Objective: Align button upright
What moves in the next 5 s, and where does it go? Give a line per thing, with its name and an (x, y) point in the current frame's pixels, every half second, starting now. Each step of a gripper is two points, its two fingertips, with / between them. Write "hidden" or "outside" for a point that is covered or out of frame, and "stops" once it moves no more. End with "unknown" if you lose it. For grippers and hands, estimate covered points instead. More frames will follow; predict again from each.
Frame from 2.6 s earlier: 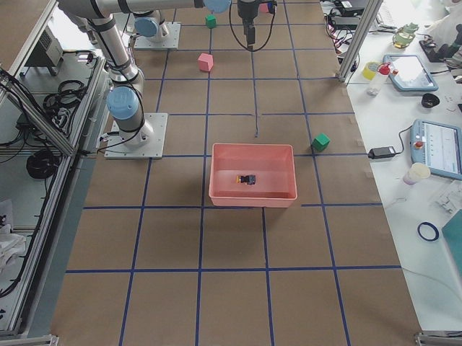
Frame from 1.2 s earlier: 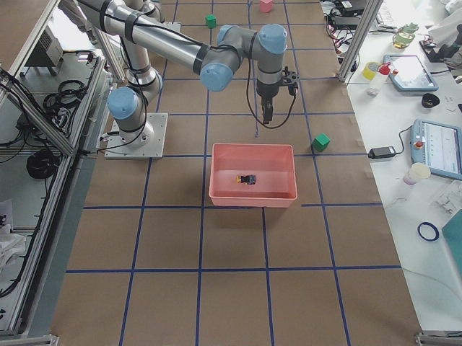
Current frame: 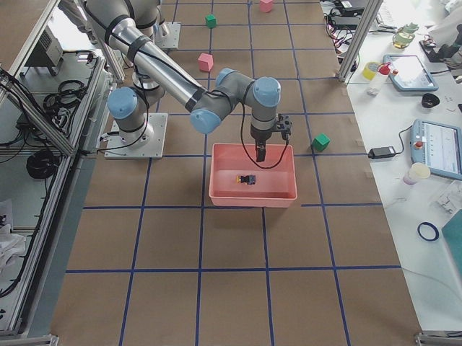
robot's right gripper: (258, 142)/(259, 161) (256, 149)/(257, 168) (256, 154)/(256, 172) (255, 158)/(255, 177) (254, 162)/(253, 180) (253, 163)/(252, 181) (253, 164)/(253, 183) (253, 165)/(252, 183) (251, 168)/(250, 183) (250, 173)/(249, 181) (251, 170)/(251, 178)

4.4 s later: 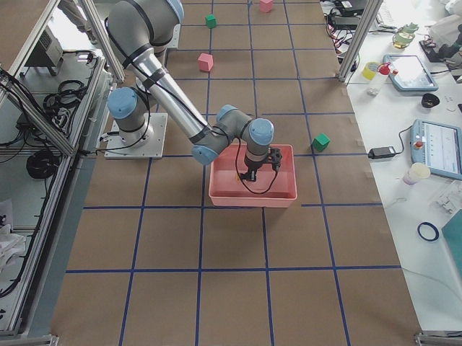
yellow-capped black push button: (245, 177) (246, 175) (252, 152) (258, 127) (264, 102) (263, 85) (260, 76) (256, 74) (253, 71) stops
robot's right gripper: (250, 172)/(250, 180) (250, 172)/(250, 180) (259, 159)/(259, 167) (268, 128)/(269, 136) (270, 97)/(270, 104) (267, 80)/(267, 86) (263, 71)/(263, 77) (258, 67)/(258, 72) stops

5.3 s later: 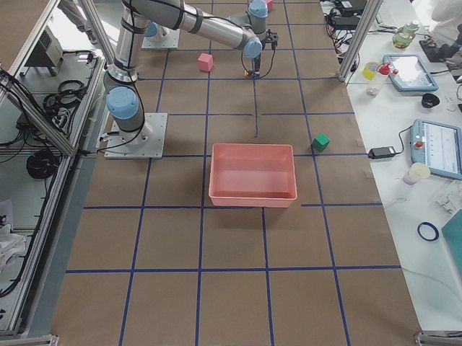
robot's left gripper: outside outside outside outside outside outside outside outside outside outside (264, 8)/(267, 17)
robot's right gripper: (256, 59)/(256, 71) (257, 55)/(257, 68) (253, 50)/(253, 64) (250, 47)/(250, 61) (250, 48)/(250, 61) (252, 49)/(252, 63) (254, 52)/(255, 66) stops

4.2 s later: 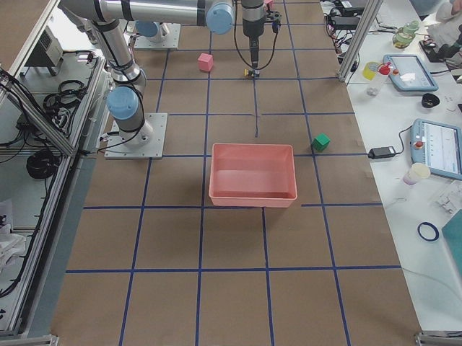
yellow-capped black push button: (252, 73) (252, 73) (252, 73) (252, 73) (252, 73) (252, 73) (252, 73) (256, 69) (266, 59) (268, 57) (261, 60)
robot's left gripper: outside outside/(260, 6) (268, 19)/(272, 28) (262, 46)/(264, 55) (252, 53)/(253, 63) (249, 61)/(249, 71) (249, 67)/(250, 77) (251, 72)/(251, 76) (263, 62)/(263, 66) (261, 53)/(264, 56) (255, 61)/(260, 63)

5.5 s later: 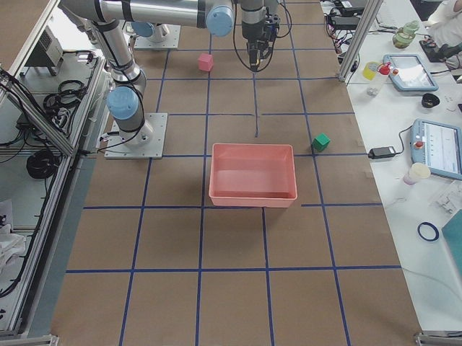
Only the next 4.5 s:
robot's left gripper: (252, 65)/(257, 67) (249, 69)/(255, 71) (250, 71)/(256, 73) (250, 65)/(264, 68) (255, 33)/(271, 37) (252, 3)/(262, 8) outside stops
robot's right gripper: (253, 55)/(253, 69) (253, 55)/(253, 69) (253, 55)/(253, 69) (253, 55)/(253, 69) (253, 55)/(253, 69) (253, 55)/(253, 69) (253, 55)/(253, 69) (253, 55)/(253, 69) (253, 51)/(254, 65) (251, 42)/(253, 56)

